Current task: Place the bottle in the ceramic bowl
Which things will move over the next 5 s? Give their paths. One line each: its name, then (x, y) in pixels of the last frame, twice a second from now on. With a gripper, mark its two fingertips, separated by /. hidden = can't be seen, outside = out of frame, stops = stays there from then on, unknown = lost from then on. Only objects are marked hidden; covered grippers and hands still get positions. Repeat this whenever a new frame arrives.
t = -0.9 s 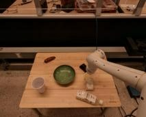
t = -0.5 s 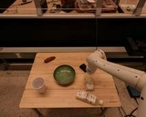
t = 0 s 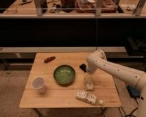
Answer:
robot's right gripper: (92, 68)/(86, 79) (92, 68)/(86, 79) (92, 68)/(86, 79) (91, 70)/(87, 78) (92, 72)/(89, 78) (91, 72)/(87, 78) (90, 72)/(87, 78) (87, 72)/(84, 78) (90, 71)/(87, 77) (89, 68)/(84, 79) (88, 74)/(85, 88)

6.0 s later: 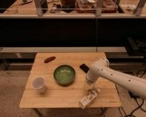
clear plastic bottle with white label: (89, 98) (89, 98) (89, 98) (90, 98) (90, 98) (90, 98) (90, 99) (90, 98) (90, 96) (89, 94) (89, 92)
robot's right gripper: (88, 77)/(85, 90) (88, 78)/(87, 94) (85, 79)/(92, 94) (87, 80)/(88, 95) (86, 92)/(89, 106) (87, 97)/(89, 102) (88, 97)/(89, 102) (88, 97)/(89, 102) (89, 95)/(90, 100) stops

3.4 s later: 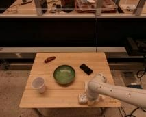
clear plastic bottle with white label: (91, 99) (90, 96) (90, 94) (89, 92) (88, 90) (88, 88) (87, 86) (87, 84) (86, 82) (86, 80) (85, 78)
robot's right gripper: (88, 97)/(89, 102) (89, 95)/(90, 101) (89, 96)/(90, 101) (90, 95)/(91, 100) (90, 95)/(91, 100) (89, 95)/(90, 101) (87, 93)/(88, 99) (89, 92)/(90, 98) (88, 87)/(89, 92) (86, 80)/(87, 85) (83, 78)/(84, 83)

